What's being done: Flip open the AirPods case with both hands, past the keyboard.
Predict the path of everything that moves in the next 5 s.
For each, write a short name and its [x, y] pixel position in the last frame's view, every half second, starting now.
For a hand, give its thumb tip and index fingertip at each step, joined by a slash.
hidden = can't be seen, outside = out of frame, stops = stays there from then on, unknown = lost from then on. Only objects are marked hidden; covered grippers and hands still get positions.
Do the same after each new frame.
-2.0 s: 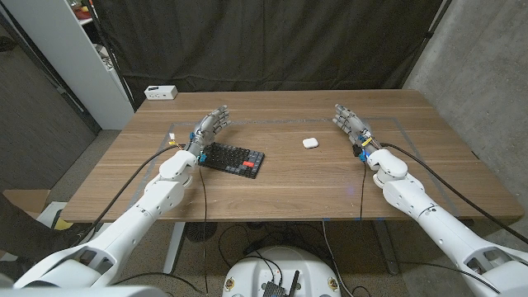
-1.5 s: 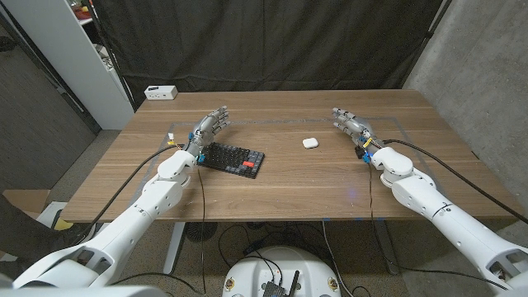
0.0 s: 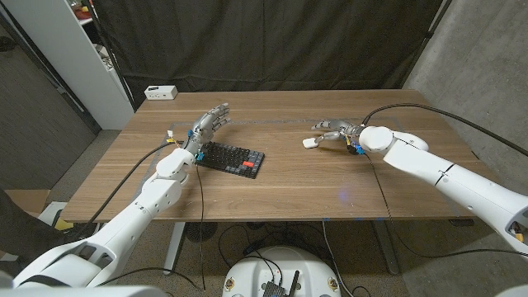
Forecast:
left robot hand: [226, 111]/[228, 104] [226, 109]/[228, 103] [227, 107]/[229, 100] [229, 105]/[231, 98] [235, 102]/[238, 97] [242, 101]/[247, 97] [244, 101]/[249, 97] [245, 101]/[251, 97] [245, 102]/[251, 98] [246, 103]/[253, 100] [248, 104]/[255, 101]
right robot hand: [316, 141]/[312, 128] [316, 143]/[310, 134] [315, 144]/[308, 136] [314, 144]/[307, 137] [311, 140]/[305, 137] [310, 135]/[302, 128] [314, 144]/[304, 137] [315, 148]/[303, 140] [315, 150]/[302, 142] [314, 152]/[301, 144] [312, 149]/[299, 139]

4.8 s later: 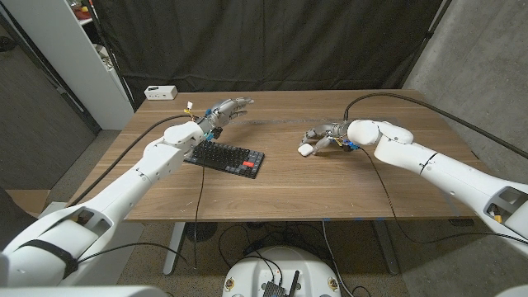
white AirPods case: [305, 149] [303, 137] [296, 127] [289, 119] [282, 116] [276, 115] [274, 115] [273, 112] [272, 110] [273, 106] [270, 101]
left robot hand: [247, 104]/[253, 101] [251, 104]/[258, 101] [256, 105]/[265, 103] [262, 107]/[272, 105] [268, 109]/[276, 108] [270, 111]/[275, 111] [272, 113]/[274, 111] [271, 110]/[273, 110] [271, 108]/[271, 109] [271, 105]/[272, 106] [266, 101]/[269, 101]
right robot hand: [314, 153]/[300, 144] [310, 141]/[298, 132] [303, 131]/[291, 122] [296, 122]/[284, 114] [289, 118]/[277, 109] [283, 116]/[271, 107] [283, 116]/[270, 107] [284, 117]/[273, 104] [286, 118]/[276, 101] [288, 115]/[281, 101] [283, 111]/[280, 106]

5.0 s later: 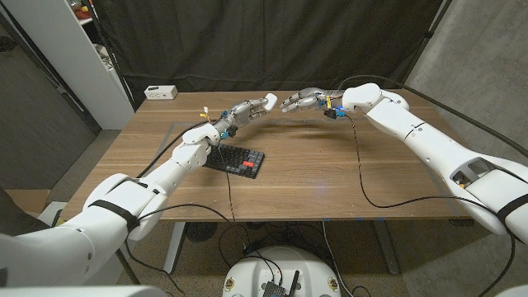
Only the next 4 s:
right robot hand: [283, 111]/[280, 106] [279, 107]/[278, 105] [275, 104]/[276, 104] [272, 103]/[274, 103] [270, 106]/[274, 103] [270, 108]/[274, 103] [270, 109]/[274, 101] stops

